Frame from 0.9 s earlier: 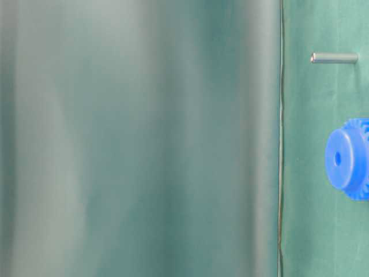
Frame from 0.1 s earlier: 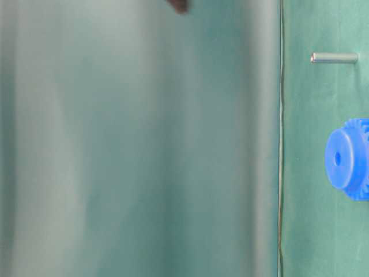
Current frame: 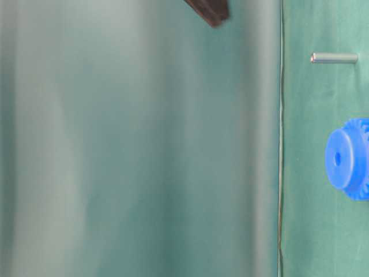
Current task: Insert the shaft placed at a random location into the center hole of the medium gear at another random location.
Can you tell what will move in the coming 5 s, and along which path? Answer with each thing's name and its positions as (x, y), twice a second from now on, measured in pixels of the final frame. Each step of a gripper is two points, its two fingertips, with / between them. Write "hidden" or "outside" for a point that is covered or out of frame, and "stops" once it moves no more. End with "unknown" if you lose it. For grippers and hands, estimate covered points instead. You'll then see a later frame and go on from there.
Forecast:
silver metal shaft: (334, 58) (334, 58) (334, 58) (330, 58) (294, 64) (272, 66) (276, 85) (281, 129) (297, 159) (316, 159) (304, 160)
black robot gripper: (227, 18)/(217, 27) (294, 50)/(276, 50) (328, 64)/(307, 61) (316, 64)/(310, 64) (279, 69)/(275, 68) (256, 71)/(252, 71) (260, 90)/(256, 89) (262, 135)/(261, 132) (275, 166)/(275, 163) (295, 167)/(294, 163) (283, 168)/(282, 164)

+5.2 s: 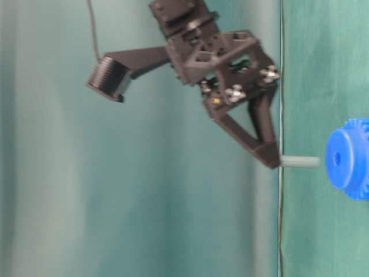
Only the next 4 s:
silver metal shaft: (297, 161) (313, 160) (326, 160) (332, 160) (343, 159) (349, 158) stops
black robot gripper: (276, 168)/(275, 164) (292, 169)/(290, 166) (305, 170)/(303, 167) (312, 169)/(309, 165) (326, 168)/(323, 165) (334, 168)/(327, 164) (325, 169)/(303, 159) (276, 148)/(261, 140) (258, 102)/(247, 100)

